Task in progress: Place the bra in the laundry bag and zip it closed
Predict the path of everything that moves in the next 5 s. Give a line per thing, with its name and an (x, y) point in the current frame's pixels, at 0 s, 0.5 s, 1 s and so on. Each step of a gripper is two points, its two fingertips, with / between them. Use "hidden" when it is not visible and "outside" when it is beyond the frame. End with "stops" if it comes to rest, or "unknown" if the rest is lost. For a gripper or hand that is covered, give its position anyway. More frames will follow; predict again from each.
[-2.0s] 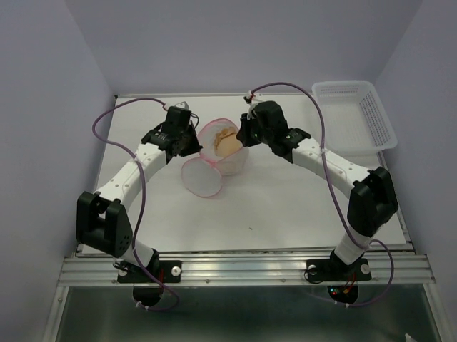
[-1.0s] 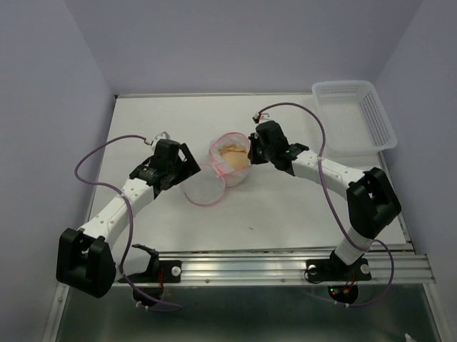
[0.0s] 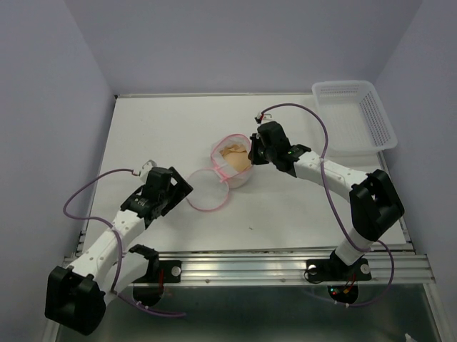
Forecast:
white mesh laundry bag with pink zipper: (221, 171) (221, 171) (221, 171) (222, 172) (225, 167) (228, 161) (227, 162) (226, 169) (226, 175) (228, 174) (230, 174)
beige bra: (236, 162) (236, 162) (236, 162) (236, 162) (240, 163) (241, 165) (238, 167) (232, 174) (228, 182) stops
robot's left gripper: (174, 202)/(191, 187) (175, 206)/(192, 191) (180, 202)/(193, 192) (187, 199)/(192, 196) (193, 185)/(193, 185) (200, 156)/(200, 156) (199, 140)/(199, 140) (196, 137)/(196, 137) (211, 139)/(211, 139) (235, 129)/(235, 129) (230, 135)/(253, 125)
robot's right gripper: (250, 155)/(250, 155) (250, 155)/(250, 155) (251, 155)/(251, 155) (252, 155)/(252, 155) (252, 156)/(252, 156) (251, 156)/(251, 156) (248, 159)/(248, 159) (236, 170)/(236, 170) (229, 174)/(229, 174) (235, 182)/(235, 182) (238, 180)/(238, 179)

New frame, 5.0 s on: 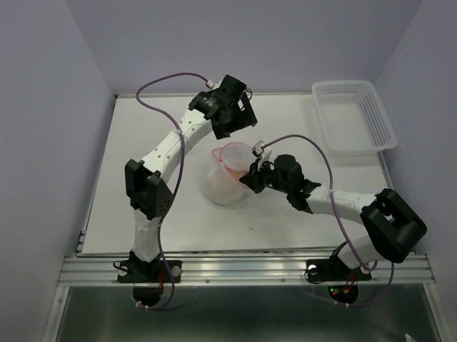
white mesh laundry bag with pink zipper: (230, 174) (232, 174) (234, 173) (237, 173) (239, 172) (239, 173) (240, 177) (241, 181) (242, 179) stops
beige bra: (228, 185) (231, 186) (234, 185) (238, 183) (239, 182) (239, 182) (239, 183) (240, 186) (242, 183) stops
robot's left gripper: (230, 135)/(253, 125) (201, 153)/(225, 150) (207, 164)/(229, 168) (207, 169)/(226, 172) (203, 162)/(224, 165) (199, 161)/(221, 163) (195, 164)/(217, 164) (195, 166)/(216, 166) (203, 164)/(223, 166) (217, 168)/(230, 170) (221, 162)/(231, 163)
robot's right gripper: (238, 179)/(238, 179) (242, 174)/(242, 174) (246, 172)/(246, 172) (246, 170)/(254, 160) (254, 165)/(268, 145) (234, 166)/(241, 144) (234, 174)/(238, 156) (239, 170)/(239, 170) (240, 160)/(240, 159) stops

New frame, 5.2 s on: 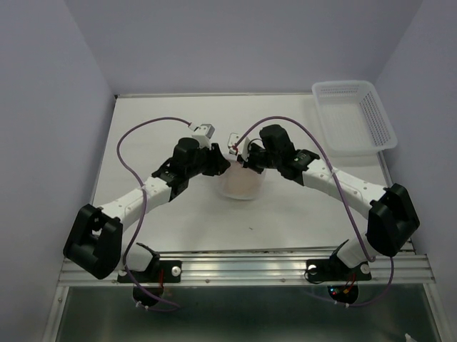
white mesh laundry bag with pink zipper: (242, 177) (242, 177) (242, 179) (243, 180) (242, 181) (238, 182) (238, 182) (239, 184) (236, 182) (248, 187) (230, 176)
beige bra: (242, 181) (242, 181) (243, 182) (245, 183) (246, 185) (238, 192) (238, 192) (240, 189) (239, 188) (250, 193) (233, 182)
robot's left gripper: (223, 163)/(230, 163) (227, 163)/(229, 163) (217, 164)/(219, 164) (212, 165)/(212, 165) (213, 165)/(213, 165) (220, 162)/(220, 162) (220, 162)/(220, 162) (219, 162)/(219, 162) (207, 161)/(207, 161) (198, 158)/(198, 158) (197, 157)/(197, 157)
robot's right gripper: (239, 162)/(239, 161) (240, 163)/(240, 162) (241, 160)/(242, 160) (245, 161)/(245, 160) (245, 169)/(250, 155) (234, 168)/(244, 145) (222, 174)/(232, 154) (229, 164)/(229, 163) (239, 165)/(239, 164) (247, 174)/(247, 174) (226, 165)/(226, 164)

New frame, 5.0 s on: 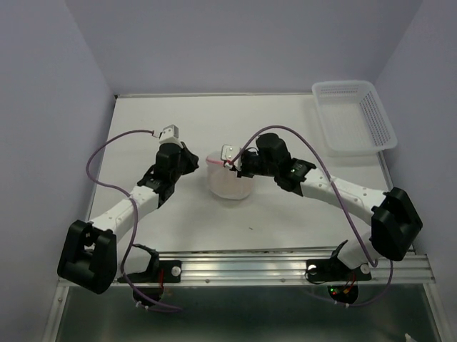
robot's left gripper: (197, 157)/(197, 157) (186, 156)/(186, 156) (191, 156)/(191, 156) (194, 166)/(194, 166) (201, 174)/(201, 174) (209, 185)/(209, 185) (213, 188)/(213, 188) (217, 182)/(224, 181) (220, 187)/(227, 187) (214, 185)/(228, 185) (218, 186)/(229, 186)
robot's right gripper: (226, 165)/(226, 164) (243, 201)/(245, 183) (231, 191)/(239, 167) (241, 193)/(240, 168) (245, 196)/(239, 174) (242, 197)/(235, 178) (237, 191)/(237, 190) (234, 182)/(234, 182) (232, 181)/(232, 181) (230, 177)/(230, 177) (230, 176)/(230, 176)

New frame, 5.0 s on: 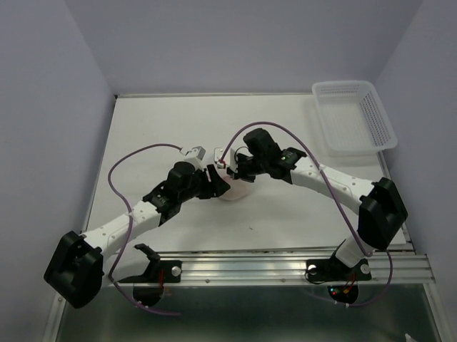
robot's left gripper: (218, 186)/(229, 185) (224, 182)/(228, 181) (222, 184)/(229, 184) (223, 187)/(229, 186) (221, 185)/(227, 183) (221, 182)/(227, 181) (223, 179)/(226, 179) (224, 178)/(227, 178) (223, 176)/(223, 176) (212, 177)/(212, 177) (207, 174)/(207, 174)
robot's right gripper: (230, 176)/(230, 176) (231, 178)/(231, 178) (232, 178)/(232, 178) (232, 177)/(232, 177) (230, 175)/(230, 175) (229, 175)/(229, 175) (229, 174)/(229, 174) (229, 174)/(229, 174) (229, 173)/(229, 173) (235, 169)/(235, 169) (243, 170)/(243, 170)

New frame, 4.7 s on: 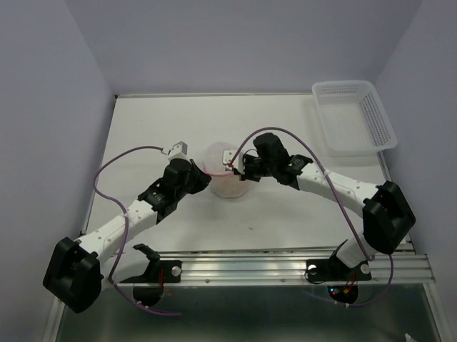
white mesh laundry bag with pink zipper: (226, 170) (224, 171) (223, 172) (222, 172) (224, 175) (225, 177) (227, 179) (227, 177) (227, 176) (228, 176) (228, 179)
robot's left gripper: (209, 177)/(209, 177) (210, 170)/(210, 170) (211, 175)/(211, 175) (212, 179)/(212, 179) (215, 182)/(215, 182) (216, 185)/(216, 185) (209, 187)/(209, 187) (203, 179)/(203, 179) (206, 169)/(206, 169) (208, 174)/(208, 174) (208, 176)/(208, 176)
robot's right gripper: (238, 171)/(238, 171) (247, 167)/(247, 167) (237, 177)/(243, 153) (220, 184)/(221, 159) (219, 182)/(217, 164) (217, 177)/(217, 177) (228, 175)/(228, 174) (238, 170)/(238, 169) (224, 186)/(219, 159) (211, 184)/(209, 163) (212, 168)/(212, 168)

